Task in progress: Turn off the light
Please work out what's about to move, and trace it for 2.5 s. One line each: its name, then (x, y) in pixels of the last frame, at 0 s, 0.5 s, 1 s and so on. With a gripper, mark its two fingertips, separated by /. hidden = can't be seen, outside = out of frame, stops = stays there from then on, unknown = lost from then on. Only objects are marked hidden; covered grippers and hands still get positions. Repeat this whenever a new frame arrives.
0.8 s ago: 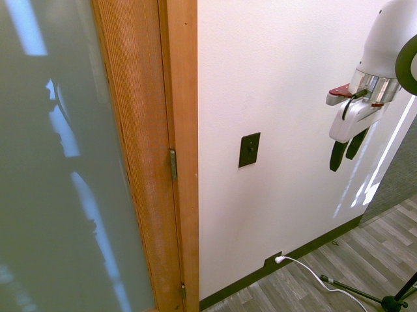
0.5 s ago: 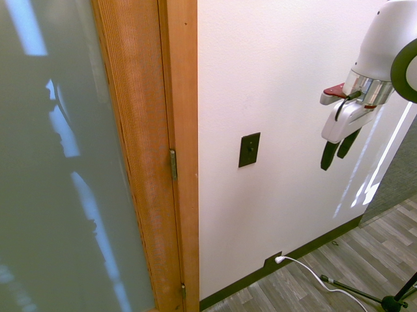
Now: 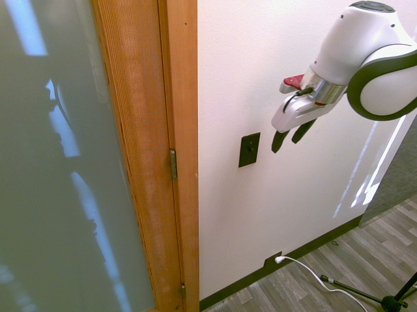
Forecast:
robot gripper: (274, 153)/(294, 143) (250, 147)/(272, 138) (251, 148)/(265, 142) (252, 149)/(259, 146) (250, 151)/(253, 150) (253, 154)/(256, 153)

